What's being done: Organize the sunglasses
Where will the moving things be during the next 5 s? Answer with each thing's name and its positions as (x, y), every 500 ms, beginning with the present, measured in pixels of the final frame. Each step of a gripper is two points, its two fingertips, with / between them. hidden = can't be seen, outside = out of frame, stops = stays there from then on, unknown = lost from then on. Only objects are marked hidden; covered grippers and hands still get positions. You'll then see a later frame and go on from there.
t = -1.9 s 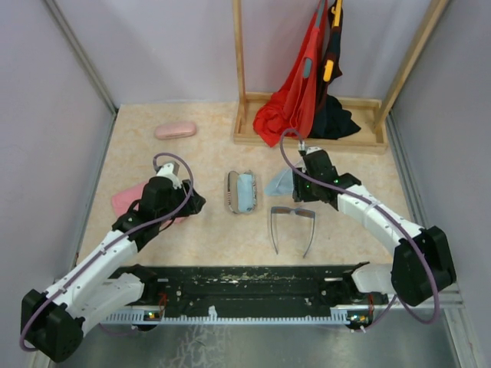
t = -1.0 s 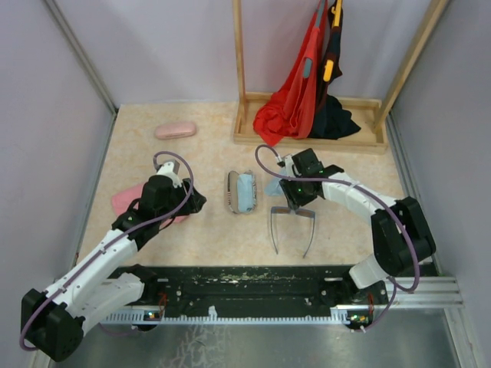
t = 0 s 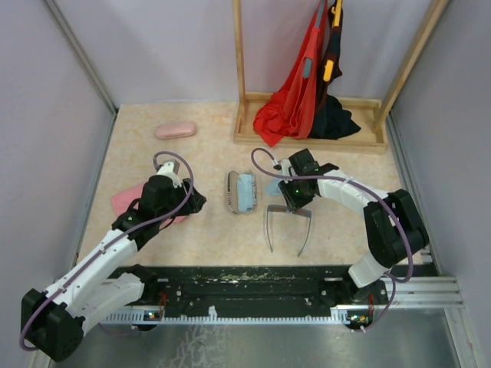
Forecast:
grey-framed sunglasses: (288, 219) (283, 217) (281, 218) (278, 220) (277, 220) (275, 219) (276, 212) (264, 208) (251, 203) (257, 194) (264, 185)
robot's left gripper: (192, 200)/(205, 199) (192, 200)/(205, 199) (192, 200)/(204, 199) (191, 200)/(204, 199) (190, 199)/(203, 198) (190, 199)/(203, 198) (194, 195)/(207, 193) (212, 195)/(225, 195) (221, 193)/(233, 193) (227, 196)/(240, 197) (219, 184)/(233, 186)
robot's right gripper: (289, 210)/(294, 207) (287, 210)/(290, 208) (280, 216)/(286, 214) (278, 212)/(284, 209) (281, 215)/(284, 213) (281, 214)/(282, 213) (283, 207)/(284, 206) (256, 197)/(257, 196) (252, 194)/(253, 193) (243, 190)/(244, 190) (253, 190)/(255, 189)

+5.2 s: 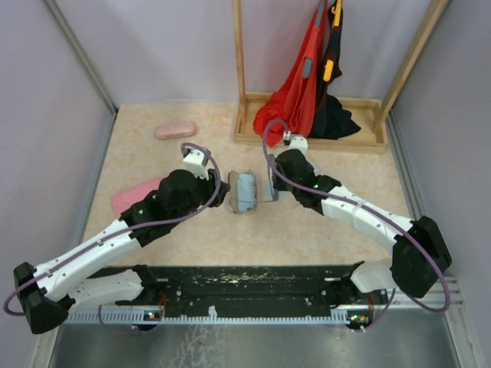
grey-framed sunglasses: (268, 180) (269, 167) (261, 178) (256, 189) (274, 188) (276, 192) (279, 195) (282, 194) (285, 195) (275, 198) (262, 201)
flag-print glasses case: (242, 192) (242, 192) (242, 192) (242, 192) (242, 192) (242, 192) (242, 192) (243, 192) (241, 191) (232, 197) (222, 205)
robot's left gripper: (221, 184)/(229, 186) (238, 204)/(238, 204) (242, 186)/(242, 186) (244, 183)/(244, 183) (205, 182)/(218, 182) (217, 187)/(230, 185) (226, 192)/(237, 191) (233, 192)/(239, 191) (232, 188)/(236, 188) (216, 189)/(220, 188) (210, 201)/(214, 201)
robot's right gripper: (273, 177)/(275, 177) (276, 162)/(277, 163) (263, 177)/(264, 177) (250, 188)/(252, 188) (276, 187)/(277, 187) (278, 192)/(279, 191) (280, 194)/(281, 194) (282, 192)/(283, 191) (287, 195)/(289, 195) (276, 196)/(277, 196) (262, 201)/(263, 201)

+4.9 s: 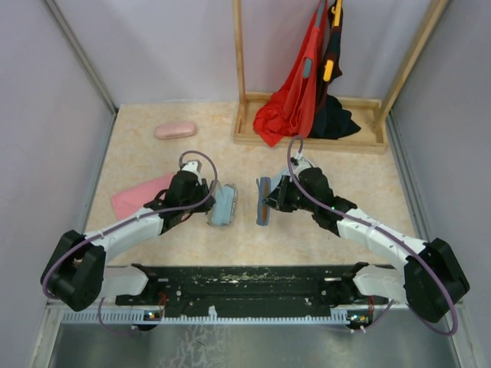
grey-framed sunglasses: (263, 201) (255, 203) (240, 203) (231, 204) (229, 206) stops
robot's left gripper: (210, 200)/(214, 200) (211, 204)/(219, 203) (211, 204)/(221, 204) (212, 206)/(219, 205) (212, 205)/(219, 205) (213, 205)/(220, 204) (213, 205)/(220, 204) (213, 205)/(221, 204) (214, 204)/(221, 204) (214, 205)/(222, 204) (217, 206)/(225, 206)
robot's right gripper: (263, 200)/(264, 200) (254, 203)/(255, 204) (238, 201)/(238, 201) (231, 204)/(232, 205) (228, 205)/(228, 205) (227, 206)/(228, 207) (227, 207)/(230, 208) (231, 206)/(235, 206) (235, 205)/(238, 205) (239, 201)/(243, 201) (239, 204)/(244, 204)

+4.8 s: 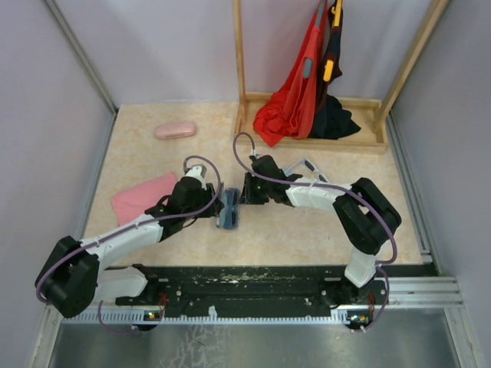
robot's left gripper: (216, 205)/(223, 205) (218, 207)/(225, 206) (218, 207)/(226, 206) (218, 207)/(226, 206) (218, 207)/(226, 207) (216, 207)/(226, 207) (218, 207)/(225, 207) (219, 206)/(226, 206) (221, 205)/(227, 205) (229, 208)/(236, 208) (223, 204)/(234, 204)

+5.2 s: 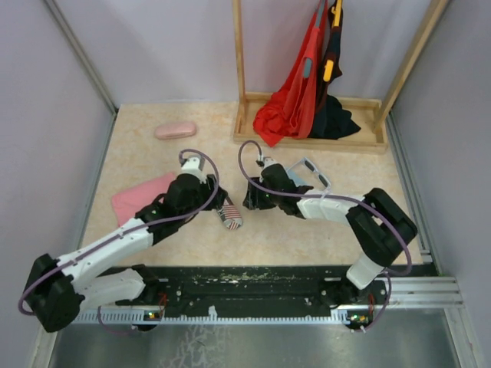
flag-print glasses case: (228, 212) (228, 212) (228, 212) (229, 210) (233, 184) (235, 172) stops
robot's left gripper: (214, 193)/(226, 193) (171, 191)/(193, 188) (162, 196)/(185, 192) (163, 196)/(185, 193) (166, 197)/(189, 194) (169, 198)/(192, 195) (181, 192)/(203, 190) (176, 163)/(198, 154) (163, 131)/(184, 121) (162, 123)/(183, 115) (168, 107)/(188, 101)
robot's right gripper: (243, 203)/(254, 202) (214, 205)/(235, 194) (219, 217)/(238, 206) (221, 213)/(235, 206) (228, 182)/(243, 180) (224, 176)/(245, 173) (231, 165)/(255, 162) (256, 203)/(281, 199) (264, 214)/(289, 210) (262, 219)/(286, 214) (259, 220)/(282, 215)

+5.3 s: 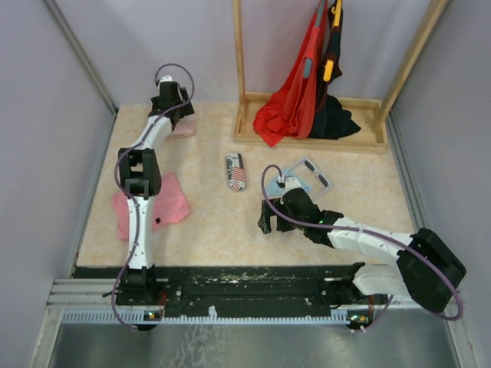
pink glasses case: (175, 131) (176, 131) (179, 136) (182, 145) (185, 158) (188, 164) (189, 166) (190, 165) (192, 168) (205, 191) (214, 205)
robot's left gripper: (168, 116)/(186, 109) (166, 124)/(184, 117) (170, 128)/(188, 122) (173, 136)/(192, 131) (177, 152)/(196, 147) (180, 157)/(198, 152) (181, 165)/(200, 159) (184, 169)/(203, 166) (183, 164)/(197, 162) (197, 175)/(212, 175) (210, 208)/(226, 210)
robot's right gripper: (259, 223)/(282, 218) (259, 224)/(281, 218) (260, 226)/(283, 221) (259, 227)/(282, 221) (260, 227)/(282, 222) (261, 230)/(283, 224) (261, 232)/(283, 226) (261, 233)/(284, 228) (261, 235)/(284, 229) (264, 235)/(286, 229) (265, 237)/(288, 231)

